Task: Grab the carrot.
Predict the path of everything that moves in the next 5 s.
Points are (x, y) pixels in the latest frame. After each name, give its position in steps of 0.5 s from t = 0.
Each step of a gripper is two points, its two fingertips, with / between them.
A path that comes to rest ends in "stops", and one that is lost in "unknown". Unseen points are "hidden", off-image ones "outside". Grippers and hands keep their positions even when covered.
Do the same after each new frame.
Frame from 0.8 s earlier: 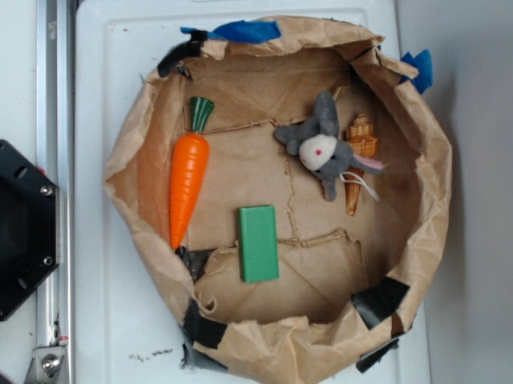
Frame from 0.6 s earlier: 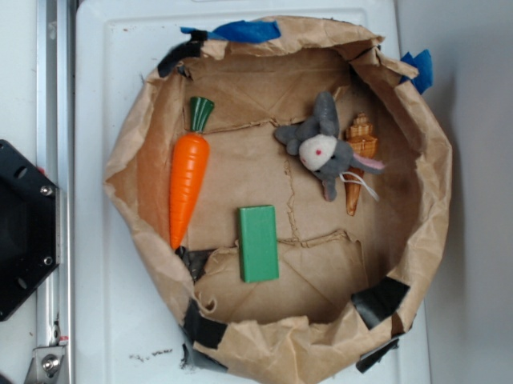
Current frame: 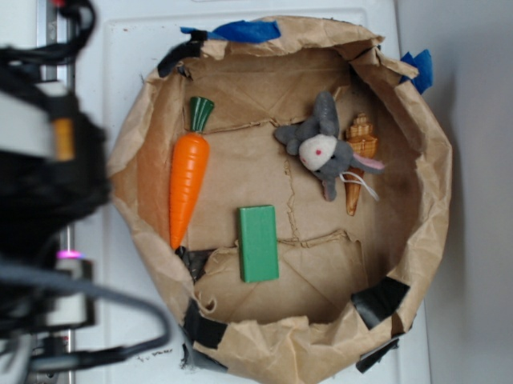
robot's right gripper: (75, 148)/(82, 274) (215, 149)/(243, 259) (198, 155)/(275, 239) (207, 145)/(290, 215) (217, 169)/(298, 211) (195, 180)/(274, 216) (185, 166)/(261, 204) (186, 165)/(262, 203) (204, 159)/(278, 186) (185, 146)/(258, 169) (171, 131)/(243, 152)

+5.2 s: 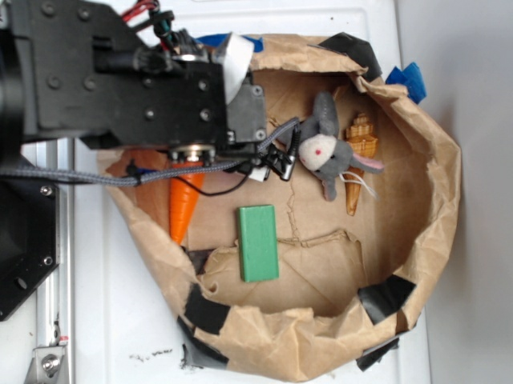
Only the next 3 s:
orange toy carrot: (189, 170) (191, 170) (195, 171) (200, 174) (208, 182) (218, 190) (236, 206)
green rectangular block: (258, 243) (258, 243) (258, 243) (258, 243) (259, 245) (260, 250) (261, 255)
robot's right gripper: (171, 130)/(244, 150) (168, 143)/(236, 165) (177, 148)/(242, 171) (186, 150)/(249, 172) (195, 157)/(241, 176) (198, 159)/(239, 185) (239, 176)/(278, 221)

